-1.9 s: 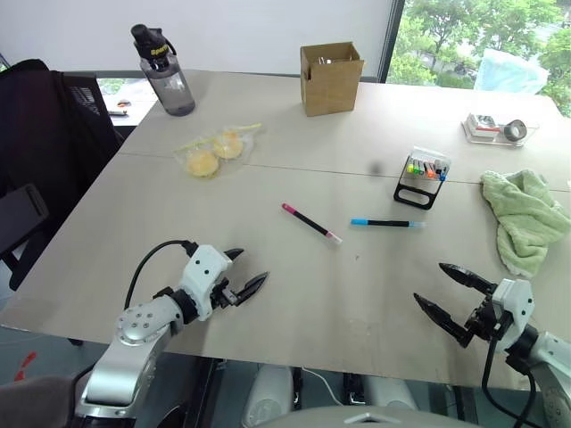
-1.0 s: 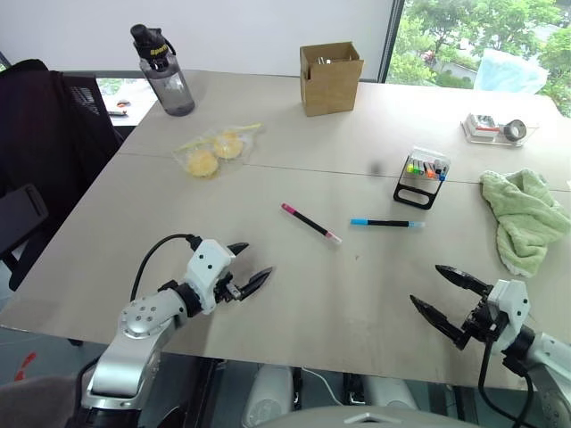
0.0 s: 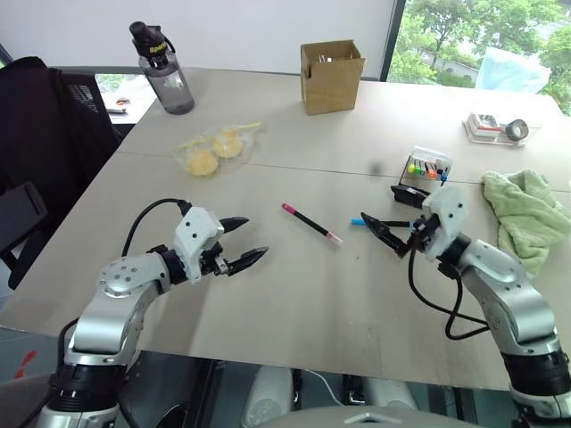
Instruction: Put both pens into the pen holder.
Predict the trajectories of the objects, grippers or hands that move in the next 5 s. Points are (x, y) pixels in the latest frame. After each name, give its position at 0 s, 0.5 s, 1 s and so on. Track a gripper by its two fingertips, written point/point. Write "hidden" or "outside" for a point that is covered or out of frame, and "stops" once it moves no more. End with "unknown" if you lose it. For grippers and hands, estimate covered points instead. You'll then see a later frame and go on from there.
black pen with blue cap: (388, 223) (388, 223) (391, 230) (366, 241) (327, 224) (314, 203) (307, 191) (322, 193) (342, 198) (372, 189) (421, 168)
left gripper: (249, 219)/(269, 248) (244, 222)/(261, 254) (251, 232)/(264, 269) (269, 210)/(287, 235) (289, 180)/(310, 189) (294, 170)/(313, 175) (303, 158)/(311, 162) (310, 155)/(320, 167) (316, 156)/(331, 178) (320, 157)/(340, 186) (327, 145)/(351, 179)
right gripper: (360, 212)/(391, 187) (364, 232)/(381, 202) (380, 233)/(388, 219) (360, 243)/(364, 236) (321, 227)/(325, 219) (308, 207)/(313, 199) (305, 205)/(319, 189) (314, 204)/(327, 189) (326, 202)/(335, 190) (348, 179)/(355, 170) (407, 137)/(418, 131)

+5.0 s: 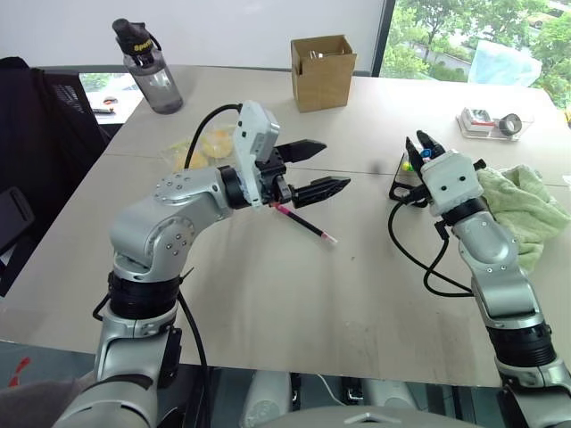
black pen with pink cap: (311, 224) (311, 224) (311, 224) (311, 224) (311, 224) (313, 223) (312, 224) (325, 210) (329, 206) stops
left gripper: (327, 145)/(351, 179) (321, 147)/(346, 180) (310, 146)/(338, 177) (302, 165)/(329, 191) (291, 204)/(326, 208) (298, 215)/(327, 224) (302, 220)/(319, 222) (282, 211)/(304, 220) (287, 203)/(317, 216) (294, 179)/(300, 210) (332, 200)/(322, 230)
right gripper: (407, 137)/(418, 131) (411, 141)/(421, 136) (400, 144)/(426, 129) (379, 152)/(421, 123) (366, 222)/(392, 194) (385, 237)/(410, 209) (385, 236)/(410, 208) (384, 236)/(409, 207) (381, 236)/(406, 207) (383, 240)/(408, 213) (400, 255)/(430, 229)

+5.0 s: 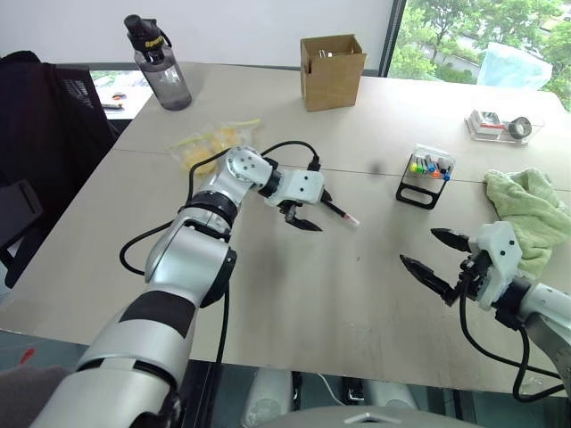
black pen with pink cap: (329, 206) (329, 206) (329, 206) (313, 213) (318, 206) (329, 196) (337, 199) (340, 201) (394, 150) (418, 139) (416, 151)
left gripper: (332, 200)/(322, 230) (335, 195)/(336, 219) (331, 197)/(333, 220) (325, 208)/(326, 217) (331, 197)/(333, 203) (339, 185)/(341, 192) (344, 185)/(345, 194) (345, 186)/(347, 198) (339, 182)/(345, 205) (330, 176)/(342, 202) (327, 170)/(343, 193)
right gripper: (400, 255)/(430, 229) (406, 261)/(443, 239) (412, 258)/(452, 236) (409, 261)/(446, 238) (388, 243)/(421, 220) (360, 208)/(384, 195) (343, 180)/(356, 176) (335, 170)/(344, 169) (387, 122)/(399, 118) (411, 111)/(423, 107) (408, 125)/(420, 120)

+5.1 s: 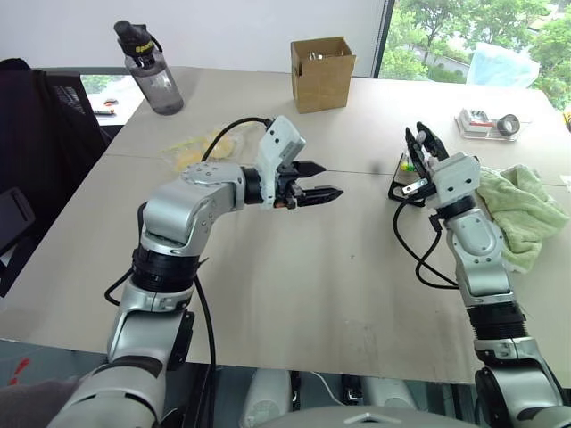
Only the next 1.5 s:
black pen with pink cap: (416, 153) (416, 169) stops
right gripper: (407, 128)/(418, 122) (398, 134)/(429, 119) (384, 162)/(421, 140) (378, 195)/(413, 172)

